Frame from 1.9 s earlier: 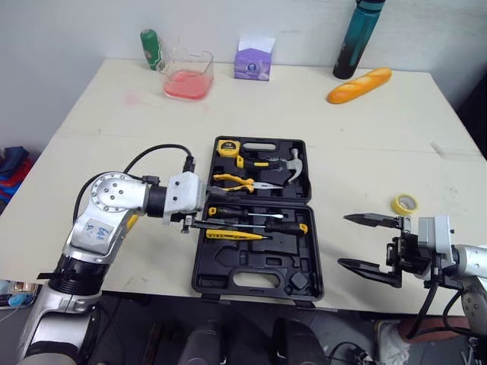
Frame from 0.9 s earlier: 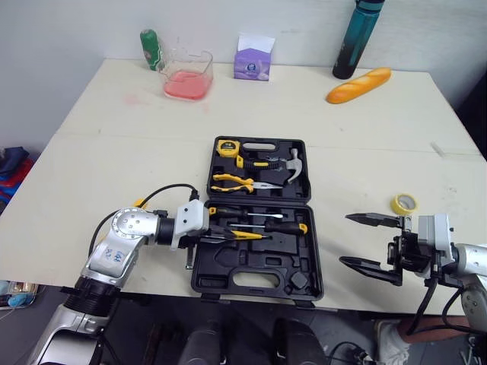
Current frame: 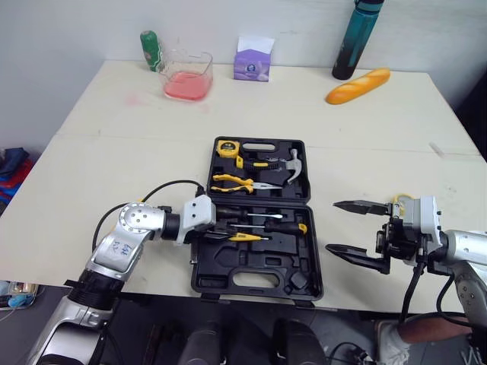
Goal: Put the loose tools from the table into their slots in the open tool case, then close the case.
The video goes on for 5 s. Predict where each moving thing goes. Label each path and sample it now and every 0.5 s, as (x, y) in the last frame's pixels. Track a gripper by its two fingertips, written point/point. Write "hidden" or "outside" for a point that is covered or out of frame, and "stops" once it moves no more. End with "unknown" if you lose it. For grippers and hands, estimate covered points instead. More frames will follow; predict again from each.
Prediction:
black plastic tool case: (259, 218) (257, 218) (257, 218) (251, 218) (247, 217) (247, 217) (248, 217) (249, 217) (251, 218) (253, 218) (255, 218)
yellow utility knife: (122, 230) (120, 230) (119, 230) (111, 235) (107, 237) (107, 237) (108, 237) (110, 235) (144, 229) (200, 219) (227, 239)
yellow tape roll: (404, 205) (403, 204) (402, 203) (394, 198) (390, 195) (390, 195) (391, 196) (392, 197) (394, 199) (397, 200) (399, 201)
left gripper: (237, 231)/(236, 235) (231, 224)/(226, 233) (97, 179)/(120, 204) (46, 193)/(78, 217) (48, 213)/(80, 231) (71, 229)/(103, 240) (89, 235)/(115, 242) (105, 234)/(119, 240) (144, 226)/(150, 237) (198, 213)/(199, 233) (221, 235)/(224, 251)
right gripper: (333, 204)/(325, 246) (361, 199)/(348, 238) (446, 203)/(448, 246) (464, 212)/(481, 256) (419, 207)/(434, 252) (343, 192)/(345, 238) (310, 190)/(308, 238) (307, 198)/(305, 247) (318, 201)/(315, 249) (339, 201)/(333, 246) (341, 208)/(335, 254)

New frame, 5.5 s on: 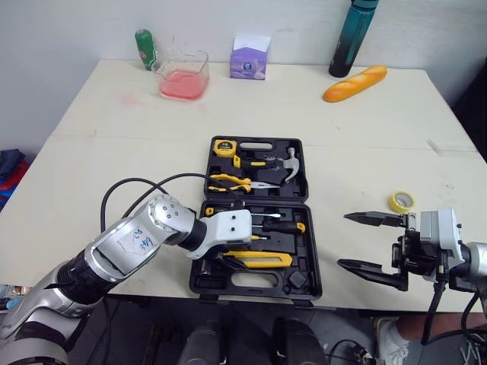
left gripper: (245, 258)/(249, 269) (244, 255)/(248, 267) (243, 253)/(248, 265) (254, 252)/(254, 259) (256, 245)/(254, 255) (256, 245)/(254, 255) (258, 254)/(256, 257) (258, 253)/(256, 257) (234, 245)/(236, 252) (172, 221)/(185, 235) (110, 197)/(134, 217)
right gripper: (343, 216)/(337, 262) (348, 219)/(341, 265) (353, 223)/(344, 269) (352, 221)/(343, 266) (373, 224)/(361, 268) (391, 233)/(378, 275) (379, 237)/(368, 281) (364, 232)/(353, 276) (359, 227)/(346, 269) outside outside

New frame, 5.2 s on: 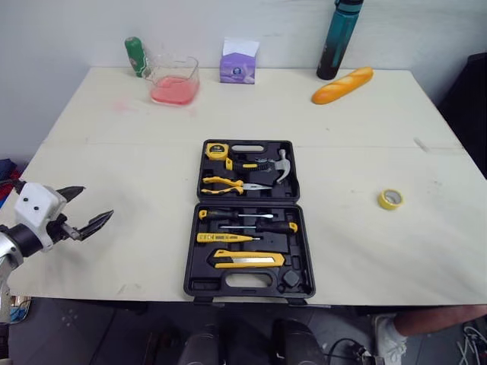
yellow tape roll: (390, 199) (390, 199) (390, 199) (390, 198) (393, 198) (394, 198) (378, 200) (326, 214) (289, 269) (291, 271) (295, 276)
left gripper: (85, 187)/(114, 211) (155, 173)/(172, 206) (203, 176)/(214, 216) (237, 191)/(244, 235) (251, 197)/(257, 244) (253, 200)/(259, 249) (254, 209)/(256, 260) (229, 221)/(229, 272) (201, 239)/(208, 284) (202, 241)/(207, 287) (202, 241)/(206, 287)
right gripper: outside (454, 171)/(424, 198) (437, 177)/(414, 203) (408, 187)/(396, 213) (395, 192)/(388, 219) (391, 194)/(385, 220) (377, 196)/(374, 211) (328, 214)/(326, 228) (291, 268)/(292, 288) (291, 268)/(295, 289) (293, 271)/(301, 291)

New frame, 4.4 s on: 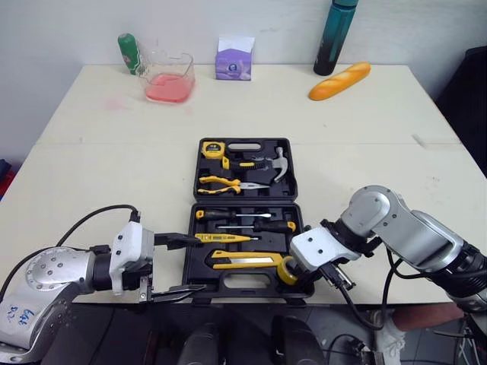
yellow tape roll: (290, 270) (295, 276) (294, 278) stops
left gripper: (202, 241)/(207, 287) (202, 241)/(206, 287) (201, 241)/(206, 287) (201, 241)/(206, 287) (200, 238)/(205, 284) (198, 233)/(202, 279) (198, 238)/(203, 286) (187, 233)/(194, 276) (153, 214)/(166, 240) (177, 219)/(178, 222) (198, 206)/(198, 211)
right gripper: (290, 268)/(294, 288) (293, 271)/(299, 290) (294, 270)/(307, 296) (294, 270)/(315, 301) (289, 274)/(306, 299) (279, 282)/(280, 287) (277, 284)/(278, 288) (289, 270)/(290, 274) (328, 215)/(328, 219) (315, 219)/(315, 223) (297, 205)/(298, 209)

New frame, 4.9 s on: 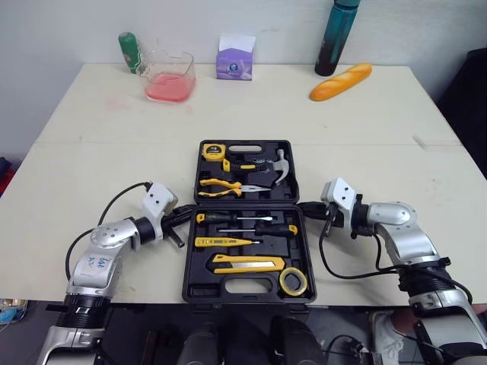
black plastic tool case: (249, 221) (253, 221) (257, 217) (257, 215) (255, 214) (254, 213) (251, 212) (250, 209) (245, 204) (243, 189) (242, 173)
yellow utility knife: (246, 264) (252, 264) (254, 257) (253, 255) (251, 255) (249, 255) (247, 253) (245, 250) (238, 246) (237, 235) (236, 223)
yellow tape roll: (293, 282) (300, 280) (300, 276) (299, 274) (297, 274) (296, 274) (294, 273) (290, 271) (281, 267) (279, 254) (277, 241)
left gripper: (197, 206)/(198, 211) (200, 206)/(200, 211) (208, 199)/(208, 204) (184, 187)/(196, 196) (173, 168)/(190, 178) (212, 174)/(212, 177) (215, 174)/(214, 179) (217, 172)/(215, 177) (212, 167)/(211, 174) (204, 157)/(204, 164) (196, 147)/(196, 153)
right gripper: (297, 205)/(298, 209) (300, 205)/(301, 209) (305, 203)/(306, 209) (326, 191)/(318, 204) (333, 179)/(319, 189) (301, 177)/(302, 181) (295, 177)/(296, 182) (293, 175)/(294, 181) (290, 175)/(291, 181) (292, 165)/(292, 171) (293, 155)/(292, 161)

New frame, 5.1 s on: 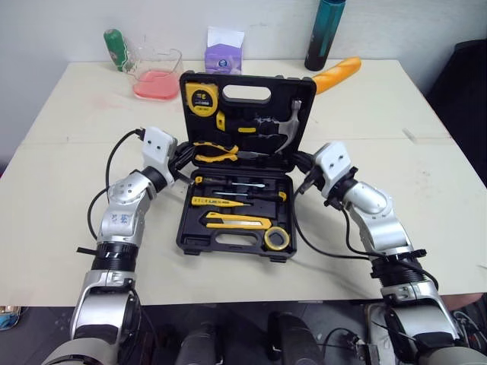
black plastic tool case: (242, 170) (245, 200) (247, 216) (250, 219) (251, 219) (252, 219) (257, 217) (270, 211) (274, 210) (277, 211) (280, 212)
left gripper: (195, 144)/(195, 151) (189, 168)/(194, 174) (152, 188)/(171, 208) (147, 171)/(166, 190) (183, 165)/(185, 169) (208, 165)/(210, 169) (205, 176)/(205, 181) (205, 202)/(206, 206) (217, 204)/(218, 208) (284, 180)/(286, 184) (317, 181)/(319, 185)
right gripper: (294, 153)/(292, 159) (302, 172)/(297, 177) (327, 194)/(315, 219) (331, 233)/(326, 247) (320, 275)/(320, 280) (298, 275)/(298, 279) (296, 265)/(297, 270) (314, 229)/(315, 233) (326, 219)/(326, 222) (340, 220)/(339, 223) (350, 221)/(348, 224)

